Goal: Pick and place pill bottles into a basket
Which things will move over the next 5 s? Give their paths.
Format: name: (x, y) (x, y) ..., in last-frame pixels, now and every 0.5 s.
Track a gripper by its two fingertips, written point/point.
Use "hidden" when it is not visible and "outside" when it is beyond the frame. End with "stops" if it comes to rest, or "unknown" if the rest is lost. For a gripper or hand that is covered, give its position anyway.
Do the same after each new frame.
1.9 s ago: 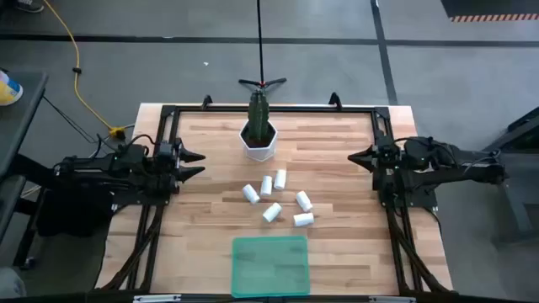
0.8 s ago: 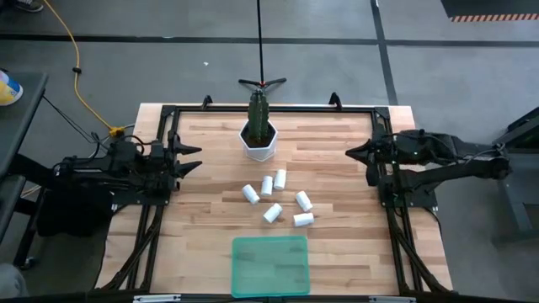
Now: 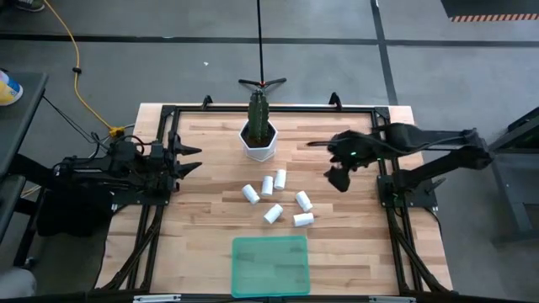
robot's right gripper: (323, 175)/(329, 163) (306, 191)/(313, 180) (309, 200)/(316, 190) (306, 205)/(315, 195) (301, 206)/(312, 197) (299, 203)/(309, 195) (296, 201)/(307, 193) (295, 202)/(306, 194) (295, 205)/(306, 197) (296, 206)/(305, 199) (297, 207)/(303, 201)

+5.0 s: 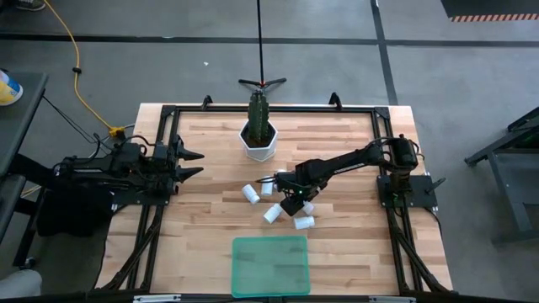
white pill bottle: (305, 205) (292, 199) (256, 175) (234, 169) (215, 182) (213, 188) (214, 191) (214, 189) (213, 179) (210, 182) (210, 182)
robot's left gripper: (204, 157)/(202, 170) (204, 157)/(202, 169) (204, 158)/(202, 171) (204, 160)/(201, 173) (204, 160)/(201, 172) (201, 161)/(196, 175) (195, 154)/(191, 168) (185, 147)/(181, 163) (191, 151)/(185, 166) (205, 161)/(199, 175) (209, 147)/(212, 160)
robot's right gripper: (297, 207)/(303, 201) (285, 200)/(290, 195) (252, 174)/(256, 166) (225, 165)/(230, 159) (208, 180)/(210, 177) (196, 199)/(193, 202) (212, 192)/(204, 197) (219, 178)/(210, 183) (215, 173)/(207, 178) (212, 173)/(205, 178) (208, 179)/(203, 184)

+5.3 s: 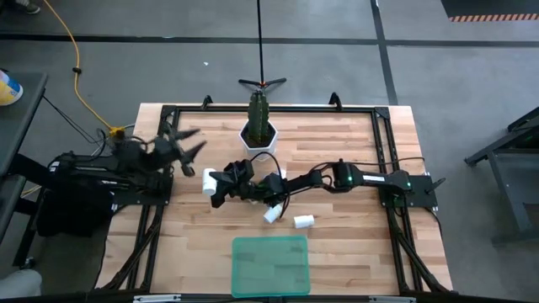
white pill bottle: (210, 182) (202, 194) (218, 194) (236, 193) (259, 190) (276, 170) (262, 155) (242, 157) (231, 161) (225, 169) (223, 178)
robot's left gripper: (199, 129)/(206, 142) (190, 122)/(191, 131) (203, 138)/(200, 145) (211, 155)/(208, 159) (212, 161)/(212, 165) (213, 161)/(212, 165) (215, 161)/(214, 165) (214, 156)/(212, 159) (214, 155)/(210, 157) (214, 152)/(210, 153) (224, 158)/(219, 159)
robot's right gripper: (209, 175)/(204, 181) (202, 186)/(196, 189) (218, 226)/(215, 225) (236, 210)/(236, 205) (255, 201)/(255, 193) (280, 186)/(279, 179) (259, 149)/(255, 144) (247, 166)/(241, 164) (231, 162)/(225, 161) (225, 170)/(219, 169) (223, 181)/(217, 180)

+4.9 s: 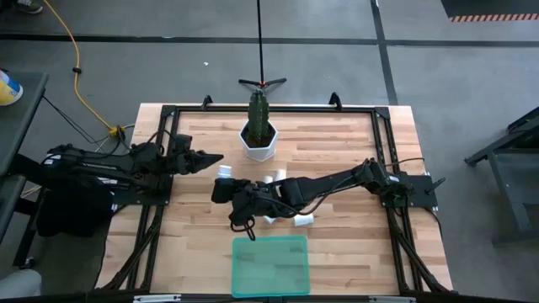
robot's left gripper: (223, 157)/(219, 158) (226, 165)/(220, 166) (226, 168)/(221, 169) (231, 171)/(225, 172) (230, 172)/(225, 173) (230, 171)/(224, 173) (229, 169)/(223, 171) (229, 166)/(223, 169) (229, 160)/(223, 164) (228, 161)/(223, 170) (230, 167)/(226, 177)
robot's right gripper: (223, 181)/(217, 180) (223, 181)/(217, 181) (222, 183)/(216, 183) (222, 183)/(216, 182) (222, 184)/(216, 183) (221, 184)/(214, 182) (221, 181)/(213, 173) (222, 187)/(215, 179) (228, 184)/(226, 174) (231, 175)/(238, 163) (224, 164)/(232, 151)

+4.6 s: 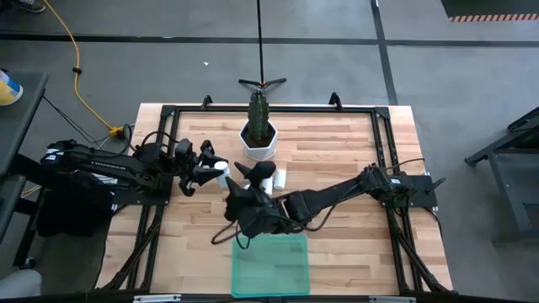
white pill bottle: (222, 174) (224, 178) (225, 183) (224, 188) (222, 193) (224, 202) (237, 219) (256, 230) (267, 237) (273, 244) (278, 248)
robot's left gripper: (228, 162)/(223, 172) (231, 172)/(227, 182) (232, 174)/(229, 185) (231, 179)/(226, 190) (227, 185)/(223, 197) (229, 196)/(226, 209) (241, 213)/(239, 228) (259, 226)/(259, 241) (282, 230)/(282, 244) (285, 242)/(284, 256) (285, 242)/(286, 255)
robot's right gripper: (228, 175)/(236, 162) (226, 153)/(236, 140) (232, 146)/(241, 135) (241, 142)/(250, 131) (242, 132)/(250, 120) (247, 120)/(256, 108) (248, 123)/(256, 110) (250, 105)/(258, 91) (290, 95)/(299, 81) (323, 85)/(333, 71) (325, 91)/(334, 77)

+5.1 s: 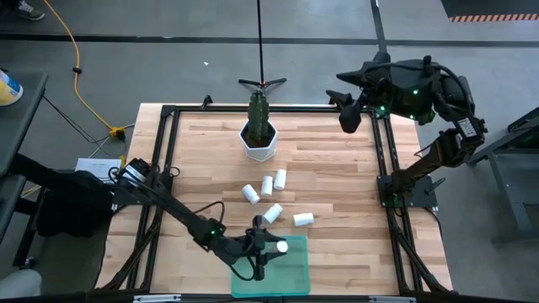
white pill bottle: (278, 247) (275, 242) (276, 247) (283, 247) (289, 247) (296, 247) (297, 245) (300, 246) (294, 249) (284, 259) (281, 265)
robot's left gripper: (284, 241)/(285, 254) (279, 233)/(281, 245) (281, 238)/(281, 251) (297, 246)/(297, 259) (297, 246)/(298, 258) (299, 241)/(300, 253) (300, 238)/(302, 250) (303, 240)/(304, 251) (305, 237)/(307, 252) (306, 236)/(308, 249) (313, 213)/(316, 224)
robot's right gripper: (325, 91)/(334, 77) (325, 95)/(334, 81) (325, 95)/(334, 81) (325, 95)/(333, 82) (325, 102)/(333, 88) (325, 106)/(332, 91) (325, 106)/(332, 91) (325, 106)/(332, 91) (325, 106)/(332, 91) (326, 107)/(333, 93) (330, 122)/(335, 108)

